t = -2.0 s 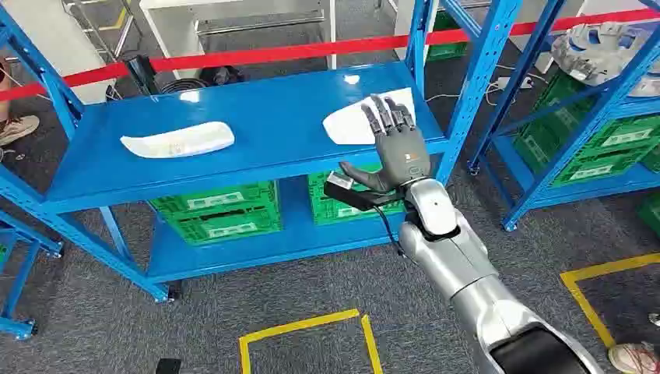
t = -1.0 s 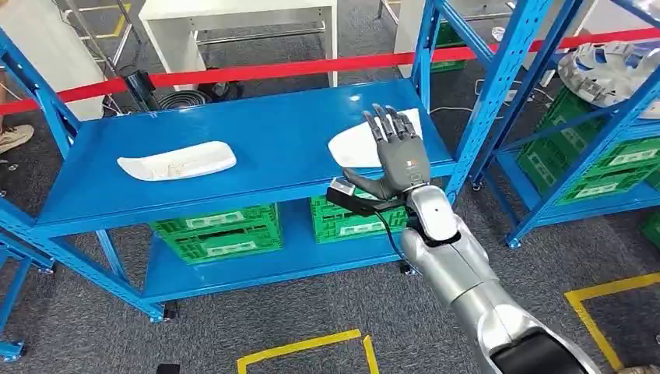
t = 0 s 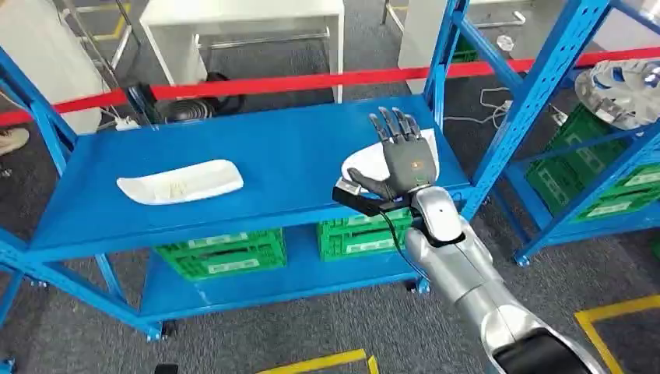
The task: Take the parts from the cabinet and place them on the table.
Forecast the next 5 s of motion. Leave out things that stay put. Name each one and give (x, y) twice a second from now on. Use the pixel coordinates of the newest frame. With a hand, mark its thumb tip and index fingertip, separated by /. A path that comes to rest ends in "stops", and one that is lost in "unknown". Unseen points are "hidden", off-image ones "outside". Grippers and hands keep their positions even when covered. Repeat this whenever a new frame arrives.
wide white curved plastic part: (393, 161) (400, 172) (408, 180) (403, 183) (403, 184) (402, 185) (406, 186) (412, 187) (412, 179) (419, 164) (400, 130)
right robot hand: (350, 170)/(371, 115) (348, 176)/(368, 122) (358, 189)/(376, 139) (379, 214)/(386, 171) (387, 214)/(389, 184) (394, 215)/(392, 197) (399, 210)/(396, 197) (403, 201)/(400, 189) (402, 193)/(399, 181) (409, 180)/(405, 166) (392, 151)/(388, 136)

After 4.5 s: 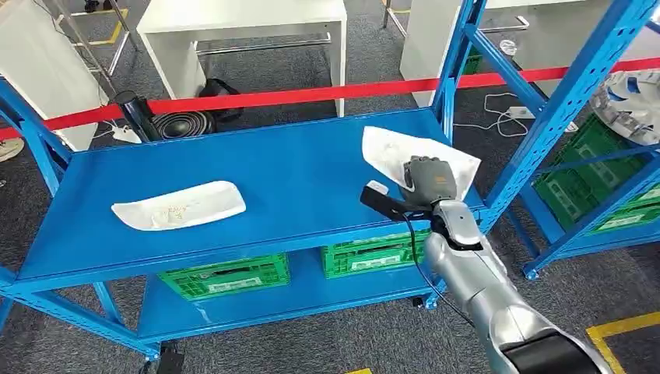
wide white curved plastic part: (419, 164) (400, 130) (381, 95) (363, 64) (349, 51) (335, 37) (326, 25) (339, 24) (352, 26) (360, 32) (349, 31)
right robot hand: (409, 180)/(405, 166) (392, 151)/(388, 136) (376, 123)/(370, 105) (359, 98)/(353, 78) (344, 86)/(337, 64) (329, 74)/(321, 50) (320, 64)/(310, 38) (330, 62)/(320, 34) (342, 66)/(332, 38) (350, 71)/(340, 44) (338, 65)/(328, 41)
left robot hand: outside outside outside outside outside outside outside (183, 372)/(139, 355) (190, 372)/(146, 352) (195, 366)/(148, 346) (194, 364)/(147, 343)

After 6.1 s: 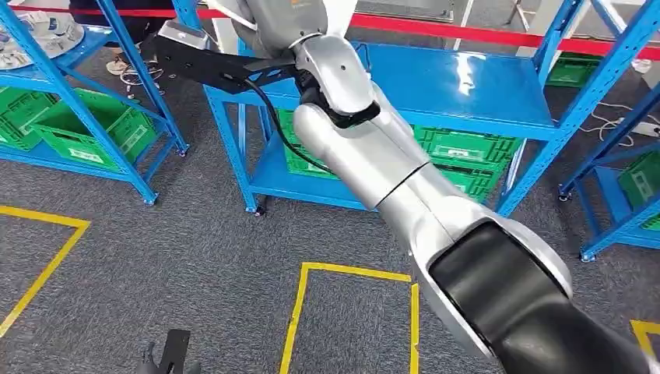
wide white curved plastic part: (263, 0) (242, 0) (301, 4) (353, 15) (383, 35) (401, 53) (412, 62) (409, 62) (404, 59) stops
right robot hand: (243, 5)/(233, 0) (232, 18)/(221, 0) (297, 37)/(286, 10) (346, 61)/(338, 31) (375, 79)/(367, 50) (391, 96)/(384, 70) (399, 105)/(393, 80) (398, 106)/(391, 82) (394, 105)/(386, 80) stops

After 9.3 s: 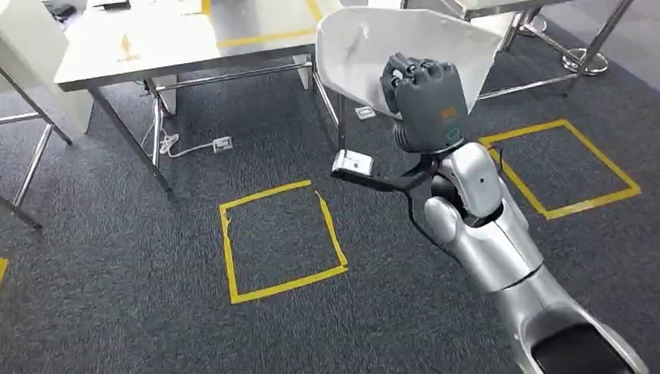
wide white curved plastic part: (405, 62) (404, 61) (403, 63) (403, 64) (407, 64) (412, 64) (412, 63) (412, 62) (395, 59) (375, 54) (361, 52)
right robot hand: (393, 106)/(386, 81) (391, 106)/(384, 81) (390, 106)/(383, 81) (391, 106)/(383, 81) (395, 107)/(388, 81) (399, 107)/(392, 82) (399, 107)/(392, 82) (400, 107)/(393, 81) (386, 101)/(378, 76) (369, 95)/(360, 70) (357, 91)/(346, 66)

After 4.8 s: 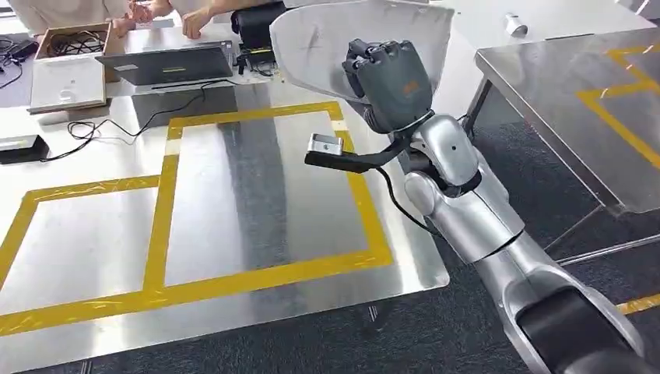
wide white curved plastic part: (363, 52) (359, 53) (358, 61) (301, 75) (267, 103) (272, 169) (282, 200) (291, 220) (296, 233) (302, 237) (311, 240)
right robot hand: (359, 91)/(349, 66) (354, 91)/(343, 67) (354, 96)/(343, 73) (302, 107)/(289, 85) (268, 131)/(255, 113) (271, 189)/(259, 173) (278, 217)/(271, 201) (283, 236)/(281, 219) (280, 246)/(286, 212) (279, 228)/(294, 171) (290, 205)/(311, 149)

